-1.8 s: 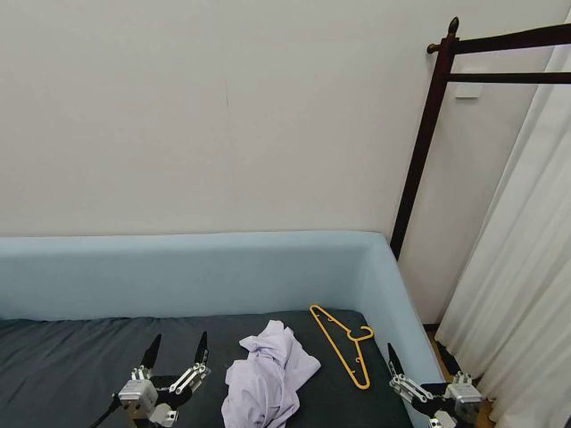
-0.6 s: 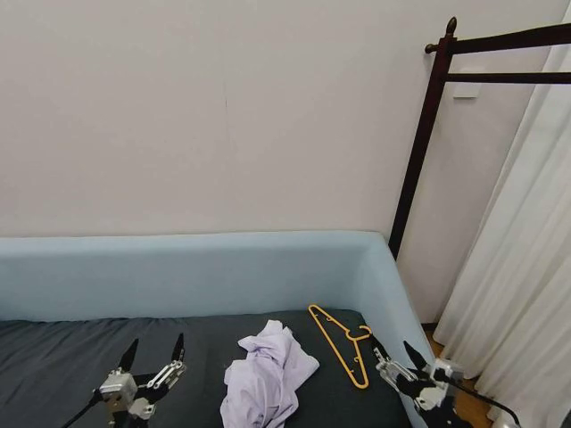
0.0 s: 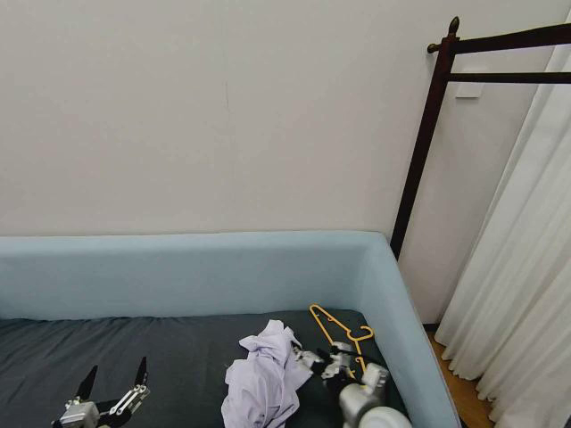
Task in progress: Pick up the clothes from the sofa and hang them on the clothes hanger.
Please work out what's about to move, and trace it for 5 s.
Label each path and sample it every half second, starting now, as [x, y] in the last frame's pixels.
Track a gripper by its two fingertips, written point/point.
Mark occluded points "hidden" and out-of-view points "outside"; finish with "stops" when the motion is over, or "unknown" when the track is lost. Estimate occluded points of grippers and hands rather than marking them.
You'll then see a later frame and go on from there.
lavender shirt: [267, 377] [267, 377] [267, 377] [268, 377] [274, 358] [285, 321] [304, 284] [335, 263] [354, 286] [342, 321] [329, 356]
robot's left gripper: [96, 370]/[141, 361] [76, 375]/[124, 363] [83, 372]/[129, 361] [85, 370]/[131, 360] [81, 373]/[127, 362] [76, 383]/[123, 370] [70, 389]/[117, 374] [72, 387]/[119, 372] [71, 383]/[117, 369] [61, 386]/[107, 370] [58, 385]/[104, 369]
robot's right gripper: [316, 351]/[292, 343] [292, 377]/[265, 376] [286, 383]/[271, 384] [281, 384]/[280, 384] [286, 341]/[286, 341] [299, 242]/[299, 242] [314, 176]/[314, 176] [359, 112]/[359, 112] [333, 210]/[333, 210] [283, 371]/[283, 371] [246, 407]/[232, 407]

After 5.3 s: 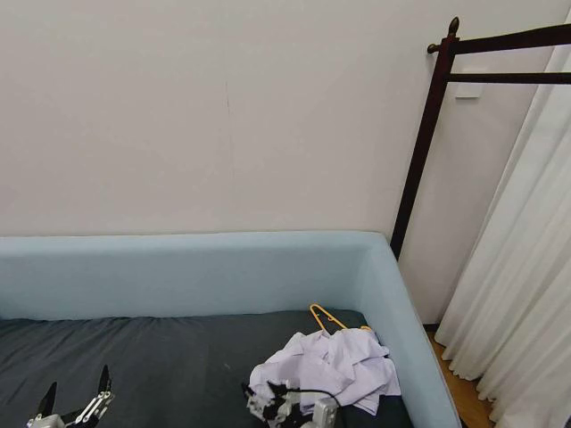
lavender shirt: [323, 374] [322, 375] [321, 375] [322, 375] [325, 359] [329, 331] [329, 320] [318, 366] [318, 371] stops
robot's left gripper: [56, 386]/[103, 370] [51, 390]/[100, 374] [47, 393]/[97, 376] [51, 391]/[100, 374] [50, 389]/[99, 372] [46, 388]/[95, 371] [44, 387]/[93, 369] [56, 385]/[103, 368] [40, 388]/[90, 370] [39, 390]/[90, 372] [35, 393]/[87, 374]
robot's right gripper: [269, 383]/[246, 384] [327, 330]/[306, 343] [334, 348]/[317, 359] [334, 360]/[329, 364] [328, 342]/[328, 343] [329, 260]/[329, 260] [344, 228]/[344, 228] [298, 375]/[297, 375] [311, 397]/[290, 399] [332, 324]/[310, 335] [338, 336]/[324, 340]

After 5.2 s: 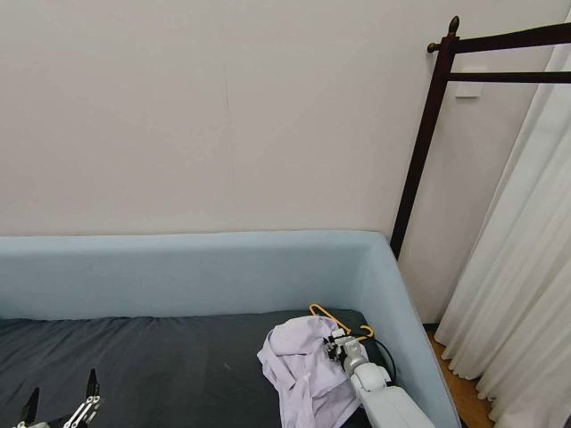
lavender shirt: [317, 371] [322, 356] [326, 340] [326, 346] [323, 356] [322, 364] stops
robot's left gripper: [38, 392]/[90, 373] [40, 392]/[91, 374] [36, 391]/[87, 372] [35, 389]/[86, 371] [45, 383]/[95, 366] [38, 388]/[89, 369] [22, 397]/[76, 376] [26, 396]/[80, 376] [32, 394]/[85, 375] stops
robot's right gripper: [335, 336]/[326, 339] [328, 329]/[328, 329] [321, 244]/[321, 244] [344, 296]/[344, 296] [320, 422]/[318, 423] [318, 346]/[301, 352] [332, 326]/[309, 332] [328, 336]/[314, 341] [324, 336]/[322, 337] [320, 328]/[320, 328] [327, 335]/[317, 338]

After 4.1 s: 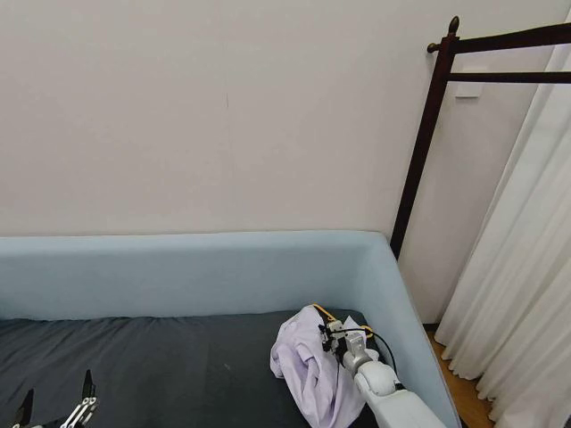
lavender shirt: [321, 366] [321, 366] [321, 366] [321, 364] [320, 356] [301, 294] [286, 321] [290, 372] [297, 388] stops
robot's left gripper: [33, 394]/[85, 375] [32, 393]/[84, 375] [34, 392]/[85, 373] [35, 392]/[86, 373] [35, 392]/[86, 374] [53, 382]/[100, 366] [56, 380]/[103, 365] [70, 373]/[115, 359] [66, 375]/[112, 360] [74, 371]/[119, 357] [70, 372]/[116, 359]
robot's right gripper: [321, 329]/[321, 329] [321, 332]/[320, 332] [328, 336]/[315, 340] [320, 344]/[317, 346] [319, 317]/[319, 317] [279, 174]/[279, 174] [324, 186]/[323, 186] [340, 374]/[340, 374] outside [369, 352]/[343, 358] [383, 373]/[361, 384]

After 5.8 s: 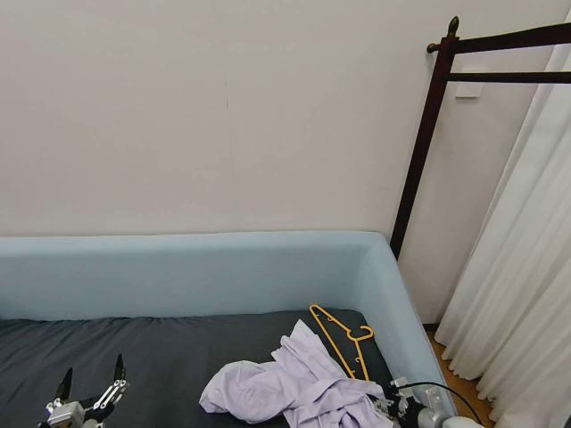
lavender shirt: [299, 389] [306, 375] [313, 361] [320, 344] [330, 310] [329, 293] [321, 284] [305, 279] [303, 280] [303, 280] [277, 245]
robot's left gripper: [72, 372]/[117, 358] [70, 372]/[115, 358] [67, 371]/[113, 357] [110, 339]/[150, 334] [191, 323]/[223, 343] [258, 336]/[281, 369] [280, 338]/[306, 363] [279, 328]/[302, 344] [275, 319]/[283, 323] [241, 273]/[241, 273] [197, 188]/[197, 188]
robot's right gripper: [386, 389]/[370, 394] [377, 391]/[374, 393] [373, 353]/[373, 353] [364, 251]/[364, 251] [358, 175]/[358, 175] [354, 155]/[354, 155] [335, 145]/[334, 145] [315, 138]/[315, 139] [320, 141]/[320, 141] [345, 140]/[344, 140] [368, 80]/[368, 80]

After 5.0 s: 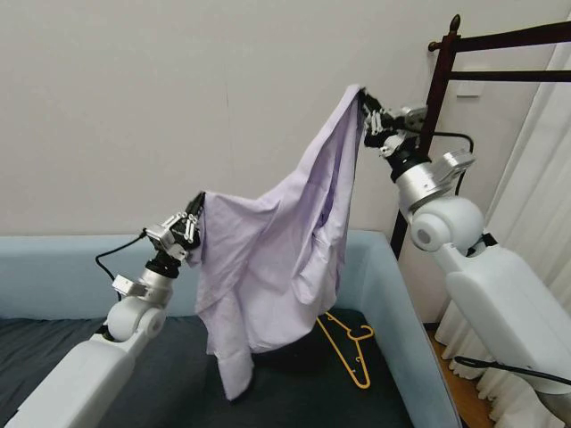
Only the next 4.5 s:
lavender shirt: [277, 245] [289, 267] [283, 299] [278, 324] [279, 321] [282, 318] [284, 317] [285, 318] [287, 320] [290, 323]
robot's left gripper: [197, 188]/[197, 188] [214, 241]/[215, 241] [208, 301]/[220, 307] [241, 325]/[266, 354] [263, 363]/[284, 398] [277, 359]/[297, 391] [274, 349]/[288, 363] [277, 352]/[279, 353] [268, 340]/[269, 340] [214, 300]/[214, 300]
robot's right gripper: [368, 80]/[368, 80] [330, 123]/[330, 123] [308, 194]/[308, 194] [309, 184]/[308, 184] [317, 176]/[317, 176] [317, 171]/[316, 171] [320, 170]/[320, 170] [319, 172]/[319, 172] [337, 173]/[337, 173] [361, 180]/[361, 180]

